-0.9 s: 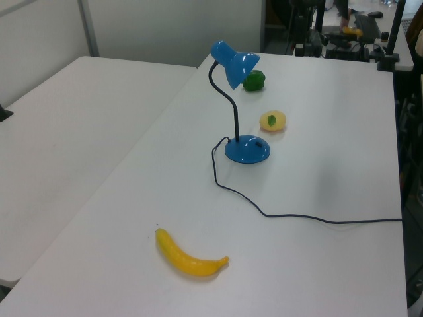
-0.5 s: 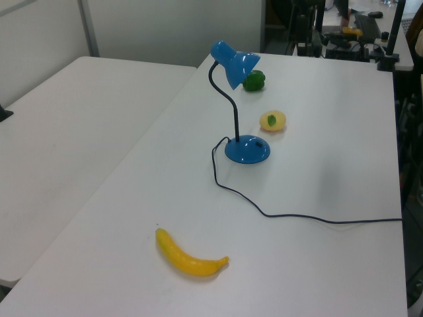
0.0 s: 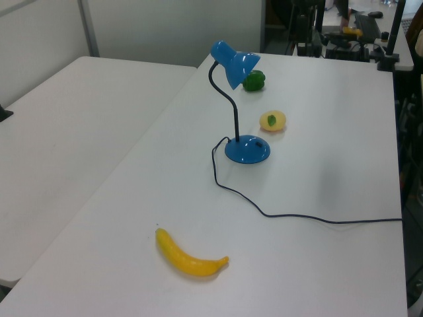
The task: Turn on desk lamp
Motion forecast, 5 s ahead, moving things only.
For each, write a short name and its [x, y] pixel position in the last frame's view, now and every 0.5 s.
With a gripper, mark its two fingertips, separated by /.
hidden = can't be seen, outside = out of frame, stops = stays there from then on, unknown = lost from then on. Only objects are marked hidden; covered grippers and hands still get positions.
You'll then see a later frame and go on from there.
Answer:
robot gripper: [301, 55]/[303, 54] [301, 55]/[303, 54] [301, 61]/[303, 60] [299, 88]/[301, 86] [287, 122]/[289, 120] [269, 142]/[271, 140] [259, 141]/[261, 139] [257, 143]/[259, 141] stops

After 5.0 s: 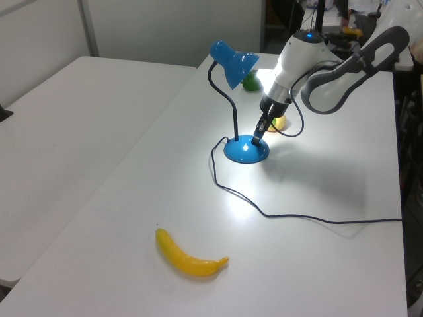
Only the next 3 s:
robot gripper: [254, 144]/[256, 142] [263, 143]/[265, 141] [285, 130]/[287, 128] [292, 97]/[294, 95] [296, 72]/[298, 70] [297, 64]/[298, 63] [297, 65]/[299, 63]

